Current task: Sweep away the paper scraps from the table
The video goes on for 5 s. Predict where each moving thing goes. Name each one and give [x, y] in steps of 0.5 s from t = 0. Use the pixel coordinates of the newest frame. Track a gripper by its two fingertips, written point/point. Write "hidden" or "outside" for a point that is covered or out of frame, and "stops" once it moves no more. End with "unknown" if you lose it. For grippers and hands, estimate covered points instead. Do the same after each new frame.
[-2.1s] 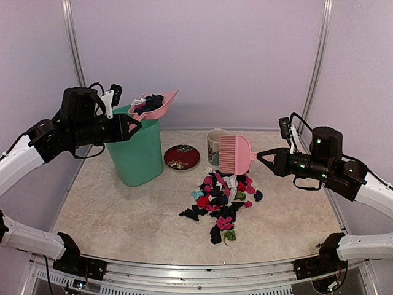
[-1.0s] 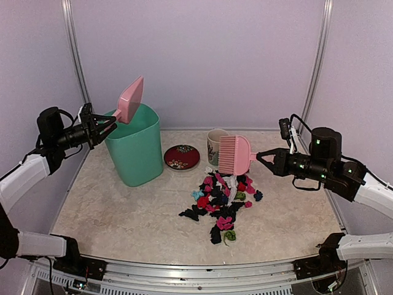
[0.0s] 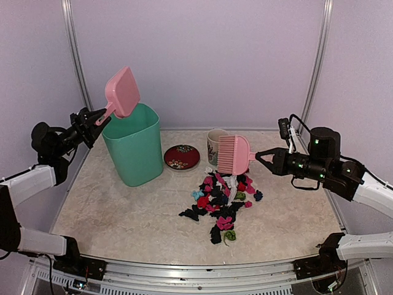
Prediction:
pink dustpan: [122, 94] [121, 83] [134, 105] [149, 136] [156, 157] [157, 175] [159, 197] [169, 217] [181, 223] [193, 219] [202, 215]
pink hand brush: [236, 155] [224, 166] [200, 198] [195, 199] [217, 187] [218, 211] [225, 220] [238, 197] [263, 175] [268, 175] [243, 178]
pile of colourful paper scraps: [223, 202] [223, 202] [224, 202] [225, 201] [229, 201] [230, 199] stops
robot's left gripper: [109, 117]/[105, 111] [108, 108]/[106, 103] [117, 128]/[118, 125] [128, 155]/[132, 154] [132, 172]/[136, 171] [136, 188]/[141, 189] [136, 207]/[141, 208] [146, 225]/[151, 227] [158, 232]/[163, 235] [171, 228]/[176, 232] [181, 225]/[185, 229]
robot's right gripper: [257, 155]/[258, 155] [247, 164]/[248, 164] [215, 194]/[216, 194] [208, 192]/[210, 192] [236, 185]/[237, 185] [239, 193]/[240, 192] [239, 215]/[240, 214] [250, 189]/[251, 188] [273, 169]/[275, 168] [269, 172]/[271, 171] [246, 175]/[247, 173]

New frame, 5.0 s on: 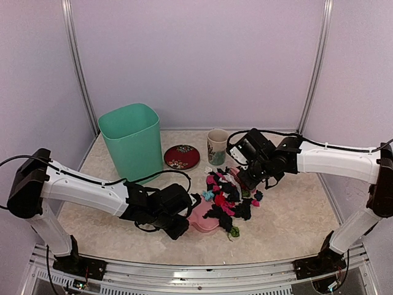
pink dustpan: [203, 215] [206, 212] [206, 208] [206, 194] [201, 173] [186, 140] [158, 111] [133, 112] [126, 117] [122, 113] [119, 106]
pink hand brush: [241, 179] [230, 186] [231, 186] [251, 164] [259, 161] [258, 162] [255, 164] [252, 164] [254, 166] stops
pile of colourful paper scraps: [230, 197] [224, 201] [221, 201] [224, 198] [227, 197] [230, 200] stops
robot's left gripper: [182, 224]/[186, 229] [186, 220]/[191, 224] [186, 218]/[190, 222] [182, 208]/[187, 211] [177, 190]/[182, 194] [164, 154]/[170, 157] [137, 128]/[144, 129] [111, 126]/[117, 126] [106, 136]/[110, 134] [106, 133]/[106, 128] [106, 130]/[104, 125]
robot's right gripper: [245, 175]/[246, 174] [231, 187]/[232, 185] [236, 182]/[237, 181] [258, 161]/[260, 160] [268, 160]/[270, 159] [266, 161]/[267, 160] [263, 163]/[265, 162] [261, 163]/[263, 162] [263, 165]/[265, 164] stops

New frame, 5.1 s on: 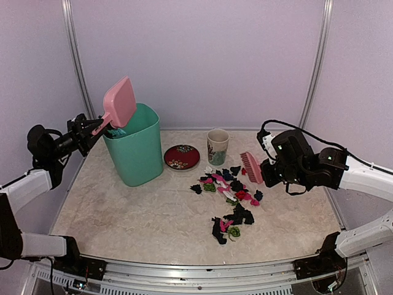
pink dustpan: [119, 104] [117, 92] [124, 90] [139, 111] [146, 126] [150, 130] [154, 139] [156, 148] [161, 152] [169, 166] [179, 183]
pink hand brush: [253, 168] [254, 164] [256, 160] hidden [238, 171] [217, 180] [214, 173] [211, 160] [188, 179] [198, 182] [224, 175]
pile of colourful paper scraps: [230, 200] [230, 200] [230, 200] [230, 200] [228, 201] [224, 205] [222, 208] [222, 208] [223, 208] [228, 208] [235, 208]
robot's left gripper: [105, 127]/[102, 122] [102, 121]/[98, 115] [109, 110]/[108, 105] [124, 134]/[126, 131] [126, 143]/[131, 142] [130, 146]/[134, 146] [138, 162]/[143, 163] [135, 164]/[141, 164] [136, 170]/[142, 171] [144, 191]/[149, 194] [152, 203]/[157, 207]
robot's right gripper: [262, 166]/[264, 165] [262, 166]/[264, 165] [266, 156]/[267, 155] [261, 154]/[262, 152] [244, 167]/[245, 165] [223, 181]/[223, 179] [232, 176]/[233, 174] [226, 163]/[228, 161] [198, 176]/[199, 176] [213, 189]/[214, 189] [247, 179]/[248, 180]

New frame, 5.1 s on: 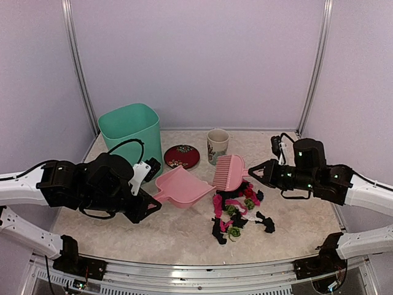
pink dustpan: [182, 187] [183, 190] [184, 194] [186, 206] [188, 216] [188, 225] [191, 229] [197, 227] [203, 222] [207, 218] [209, 215]
pink hand brush: [232, 173] [230, 200] [231, 218] [236, 190] [219, 170] [208, 174] [222, 174] [246, 164] [261, 164] [243, 181] [230, 193]
pile of colourful paper scraps: [238, 208] [238, 208] [239, 207] [239, 204] [238, 204] [238, 205] [238, 205] [238, 205] [238, 205] [232, 206] [227, 209]
robot's left gripper: [154, 202]/[159, 206] [153, 206]/[157, 210] [154, 210]/[159, 213] [160, 220]/[165, 224] [163, 226]/[167, 230] [164, 233]/[168, 237] [164, 239]/[168, 243] [172, 237]/[176, 242] [177, 228]/[181, 232] [181, 224]/[185, 228] [186, 223]/[190, 227]
robot's right gripper: [250, 171]/[251, 172] [251, 199]/[252, 199] [246, 205]/[247, 205] [251, 183]/[252, 182] [236, 150]/[238, 150] [218, 175]/[219, 176] [235, 173]/[237, 173] [259, 154]/[260, 155] [269, 162]/[270, 162] [250, 181]/[251, 179] [233, 193]/[234, 191]

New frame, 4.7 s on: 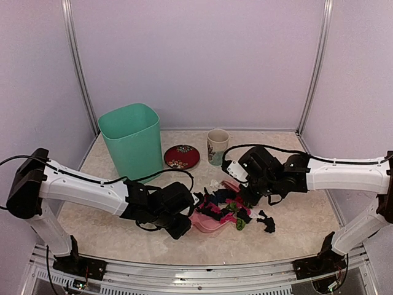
pink dustpan: [209, 216] [209, 215] [209, 213] [207, 193] [204, 173] [182, 144] [153, 113] [131, 106] [126, 105] [124, 102] [123, 96]
pink hand brush: [234, 189] [226, 197] [236, 178] [249, 171] [263, 164] [263, 162] [258, 162] [257, 165] stops
pile of colourful paper scraps: [228, 207] [225, 211] [224, 210] [224, 201] [224, 193] [230, 197] [238, 205] stops
robot's left gripper: [184, 224]/[188, 228] [186, 224]/[190, 228] [186, 223]/[191, 227] [187, 213]/[192, 217] [180, 192]/[185, 196] [165, 154]/[170, 157] [134, 130]/[140, 130] [118, 126]/[121, 123] [116, 127]/[116, 122] [111, 128]/[107, 122] [110, 123]/[106, 118]
robot's right gripper: [241, 188]/[242, 187] [233, 194]/[234, 192] [246, 177]/[248, 175] [268, 163]/[270, 162] [276, 164]/[278, 163] [272, 162]/[274, 161] [268, 163]/[270, 162] [267, 166]/[268, 165] stops

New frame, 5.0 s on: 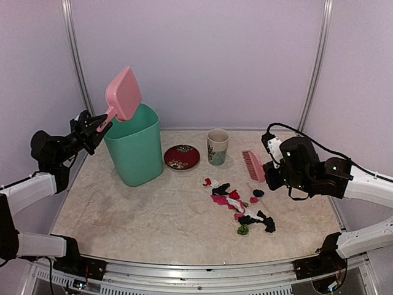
pink dustpan: [123, 96] [142, 79] [161, 114] [168, 129] [174, 136] [181, 141] [184, 142] [184, 143] [185, 149] [199, 172] [205, 204]
pink hand brush: [255, 166] [232, 160] [210, 168] [214, 180] [237, 190] [246, 192] [242, 214] [249, 195] [274, 176] [296, 199] [288, 207]
pile of colourful paper scraps: [238, 206] [238, 206] [238, 206] [240, 207] [249, 213] [252, 214] [254, 213] [256, 210] stops
robot's left gripper: [110, 122]/[107, 117] [125, 108]/[124, 103] [141, 133]/[144, 131] [148, 149]/[152, 149] [152, 153]/[156, 153] [158, 157]/[163, 157] [161, 157]/[166, 158] [161, 158]/[166, 159] [161, 163]/[166, 165] [172, 184]/[177, 187] [177, 212]/[181, 217]
robot's right gripper: [265, 167]/[267, 166] [245, 161]/[247, 161] [223, 166]/[224, 166] [225, 176]/[227, 177] [254, 191]/[256, 192] [266, 181]/[267, 181] [256, 212]/[258, 211] [258, 185]/[259, 184] [283, 168]/[285, 167] [302, 190]/[304, 189] [294, 197]/[296, 197]

